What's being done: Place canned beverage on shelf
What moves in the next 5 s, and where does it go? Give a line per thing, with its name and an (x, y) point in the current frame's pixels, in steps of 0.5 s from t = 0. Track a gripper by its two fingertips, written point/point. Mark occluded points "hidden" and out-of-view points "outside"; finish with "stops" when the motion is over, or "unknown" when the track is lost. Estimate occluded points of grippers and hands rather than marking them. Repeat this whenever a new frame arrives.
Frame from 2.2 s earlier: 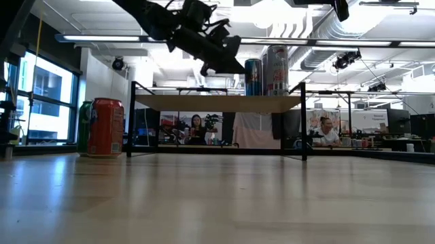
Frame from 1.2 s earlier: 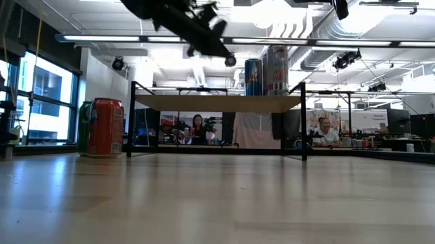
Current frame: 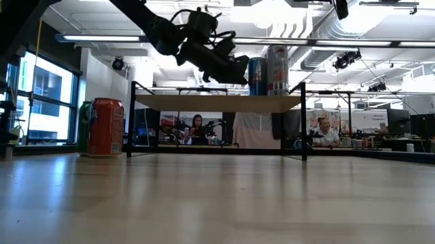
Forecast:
robot's left gripper: (246, 82)/(246, 82) (233, 73)/(233, 73) (215, 37)/(215, 37) outside outside outside outside outside outside outside outside
robot's right gripper: outside (287, 0)/(287, 0) (266, 10)/(266, 10) (253, 41)/(254, 41) (247, 52)/(256, 56) (251, 61)/(256, 63) (251, 66)/(257, 66) (251, 66)/(255, 66) (247, 63)/(249, 64) (238, 52)/(242, 54) (255, 48)/(256, 48)

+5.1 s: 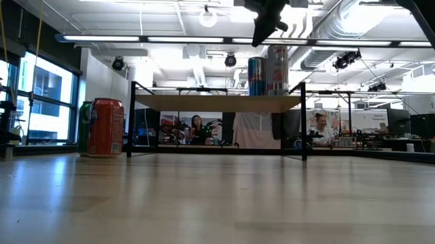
robot's left gripper: outside (236, 28)/(236, 28) (247, 55)/(247, 55) outside outside outside outside outside outside outside outside
robot's right gripper: (255, 47)/(255, 47) (285, 6)/(285, 6) outside outside outside outside outside outside outside outside outside

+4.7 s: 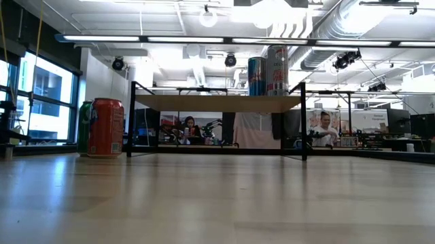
blue Red Bull can: hidden hidden hidden hidden hidden hidden hidden (8, 4) hidden (198, 1) (201, 1)

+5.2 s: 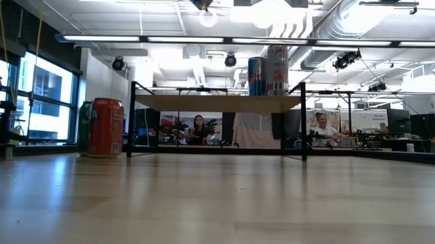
blue Red Bull can: (202, 2) (211, 3) hidden hidden (276, 5) (257, 21) (229, 44) (220, 66) stops
robot's right gripper: outside outside outside outside (249, 3)/(252, 10) (238, 13)/(248, 28) (213, 50)/(229, 55) (210, 71)/(224, 76) (209, 75)/(225, 80) (207, 77)/(225, 82) (206, 79)/(224, 82)

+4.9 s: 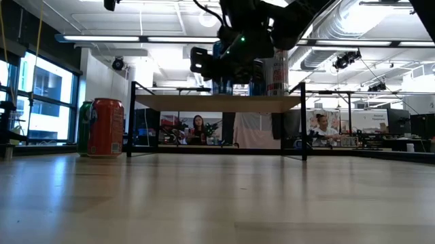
robot's right gripper: (206, 79)/(224, 82) (205, 77)/(223, 81) (204, 73)/(222, 78) (205, 77)/(223, 81) (201, 78)/(224, 83) (200, 78)/(227, 83) (197, 77)/(224, 81) (211, 65)/(241, 64) (208, 48)/(237, 50) (244, 18)/(268, 31) outside/(317, 18)

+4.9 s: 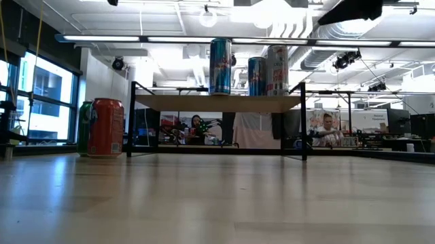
robot's left gripper: outside outside outside outside outside outside outside outside outside (205, 37)/(205, 37) (210, 61)/(210, 61)
robot's right gripper: outside/(316, 24) outside outside outside outside outside outside outside outside outside outside

